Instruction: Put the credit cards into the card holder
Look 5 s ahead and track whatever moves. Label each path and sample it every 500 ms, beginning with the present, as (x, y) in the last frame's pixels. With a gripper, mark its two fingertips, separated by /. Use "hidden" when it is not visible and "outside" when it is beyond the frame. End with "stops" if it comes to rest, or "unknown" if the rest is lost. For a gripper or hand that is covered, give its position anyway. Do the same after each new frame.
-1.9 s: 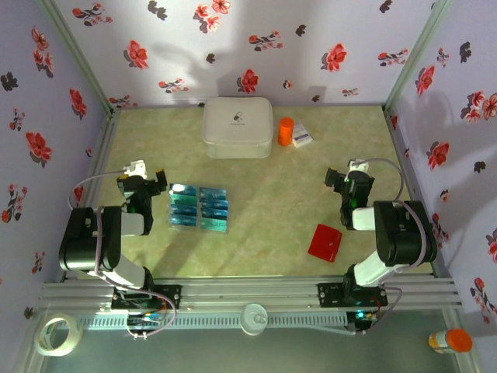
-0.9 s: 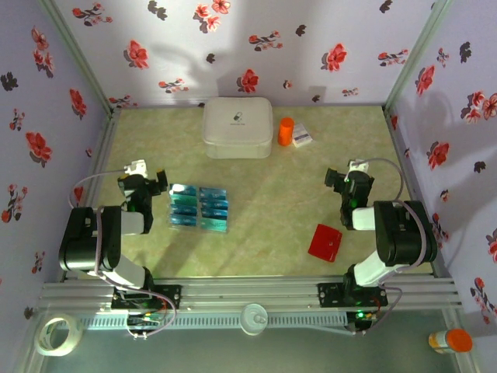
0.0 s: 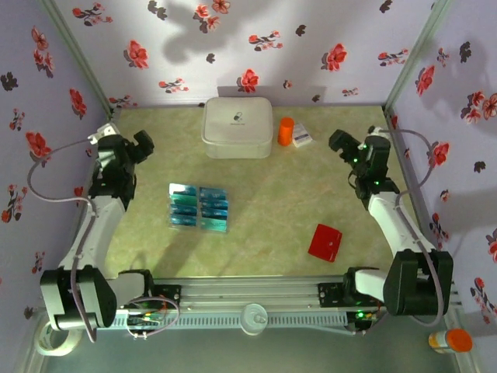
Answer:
clear rack of blue and green credit cards: (199, 208) (199, 208) (199, 208) (199, 208) (201, 205) (210, 197) (230, 186) (254, 176) (268, 169) stops
robot's left gripper: (115, 151)/(140, 136) (149, 200)/(167, 180) (160, 203)/(177, 184) (161, 200)/(177, 182) (167, 197)/(184, 180) (179, 191)/(195, 176) (201, 179)/(219, 166) (232, 166)/(250, 154) (239, 162)/(258, 152) (237, 157)/(256, 146) (216, 155)/(235, 143)
robot's right gripper: (338, 134)/(357, 148) (249, 211)/(271, 203) (226, 234)/(247, 220) (221, 235)/(242, 220) (224, 232)/(245, 217) (233, 220)/(255, 208) (250, 209)/(273, 200) (282, 197)/(307, 194) (291, 192)/(316, 191) (292, 195)/(317, 195) (305, 202)/(332, 210)

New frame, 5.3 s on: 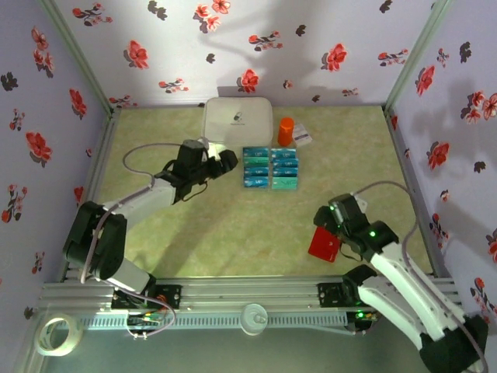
red card holder: (325, 242) (325, 242) (323, 242) (322, 242) (321, 240) (316, 234) (313, 232) (311, 229) (301, 218) (286, 201) (253, 184)
robot's left gripper: (215, 170)/(235, 159) (222, 174)/(242, 164) (222, 174)/(243, 164) (225, 172)/(245, 162) (225, 172)/(245, 162) (227, 171)/(247, 162) (227, 171)/(248, 161) (229, 169)/(249, 160) (229, 170)/(250, 160) (222, 168)/(242, 158) (230, 167)/(247, 158)
robot's right gripper: (323, 216)/(346, 228) (326, 239)/(347, 255) (314, 237)/(334, 252) (315, 237)/(337, 253) (310, 237)/(331, 252) (306, 229)/(325, 243) (306, 231)/(321, 245) (310, 236)/(317, 243) (310, 235)/(310, 235) (295, 212)/(296, 213) (262, 193)/(262, 193)

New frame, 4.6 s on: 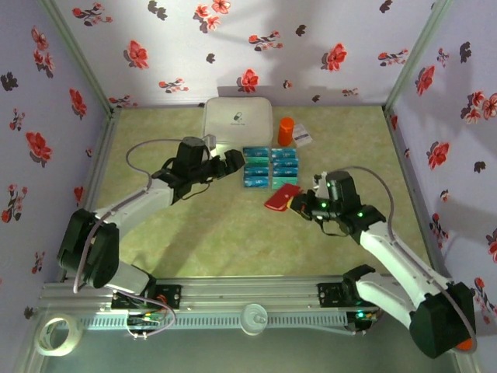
red card holder: (283, 197) (250, 184) (238, 182) (238, 181) (236, 184) (233, 188) (231, 190) (230, 189) (233, 181) (236, 166) (236, 158)
robot's left gripper: (224, 169)/(243, 159) (231, 168)/(247, 159) (236, 168)/(244, 160) (242, 163)/(244, 159) (242, 162)/(243, 161) (233, 165)/(234, 164) (231, 169)/(233, 168) (230, 167)/(231, 166) (230, 159)/(231, 159) (230, 143)/(230, 142) (228, 136)/(228, 135)
robot's right gripper: (289, 205)/(289, 205) (257, 194)/(258, 194) (248, 190)/(248, 191) (248, 190)/(248, 190) (247, 191)/(248, 191) (255, 189)/(269, 192) (231, 183)/(250, 183) (240, 189)/(256, 189) (271, 193)/(286, 195) (260, 162)/(273, 168) (255, 159)/(260, 164)

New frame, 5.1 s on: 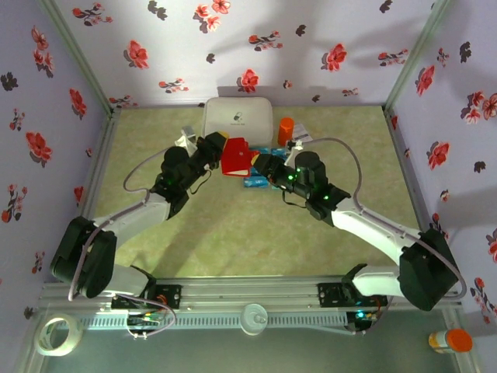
red card holder: (236, 157) (237, 156) (237, 155) (236, 155) (237, 162) (241, 177) (246, 193) (247, 197) (248, 203) (248, 208) (245, 216)
robot's left gripper: (228, 135)/(228, 134) (229, 135)/(229, 134) (229, 135)/(229, 133) (229, 133)/(229, 131) (227, 144)/(228, 132) (212, 160)/(226, 145) (234, 167)/(262, 170) (230, 177)/(257, 185) (220, 180)/(247, 188) (206, 196)/(233, 205) (203, 204)/(229, 212)
robot's right gripper: (254, 160)/(260, 165) (250, 157)/(254, 162) (246, 155)/(249, 160) (245, 159)/(246, 159) (248, 162)/(248, 162) (254, 180)/(254, 181) (257, 194)/(257, 194) (259, 198)/(259, 199) (260, 199)/(260, 199) (263, 206)/(264, 206) (264, 214)/(264, 214)

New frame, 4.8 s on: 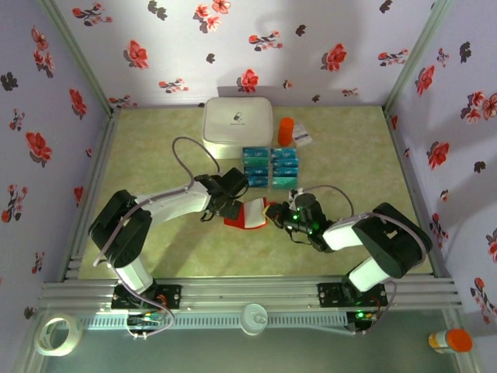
robot's left gripper: (204, 202)/(230, 210) (202, 206)/(227, 214) (202, 204)/(227, 213) (202, 204)/(227, 213) (202, 204)/(227, 213) (213, 196)/(240, 202) (240, 197)/(266, 196) (229, 219)/(253, 214) (223, 217)/(248, 215) (219, 217)/(245, 217) (227, 200)/(252, 199)
robot's right gripper: (265, 211)/(265, 212) (264, 214)/(269, 218) (269, 198)/(277, 202) (261, 213)/(268, 215) (271, 217)/(276, 218) (271, 216)/(276, 218) (272, 217)/(276, 218) (271, 216)/(275, 218) (273, 217)/(276, 218) (275, 216)/(279, 218) (276, 217)/(280, 219)

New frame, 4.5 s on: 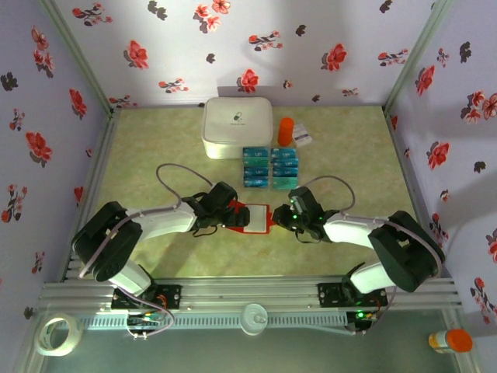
robot's left gripper: (219, 217)/(245, 217) (227, 199)/(253, 199) (240, 207)/(264, 203) (233, 216)/(257, 215) (230, 214)/(254, 214) (229, 215)/(253, 214) (229, 212)/(253, 211) (223, 216)/(248, 218) (223, 215)/(248, 218) (224, 215)/(244, 217) (226, 214)/(242, 216)
robot's right gripper: (275, 216)/(279, 218) (276, 217)/(280, 219) (278, 218)/(282, 220) (279, 219)/(283, 220) (275, 214)/(276, 214) (266, 208)/(267, 209) (260, 208)/(260, 208) (259, 208)/(260, 208) (254, 209)/(255, 209) (253, 208)/(253, 209) (248, 205)/(255, 208)

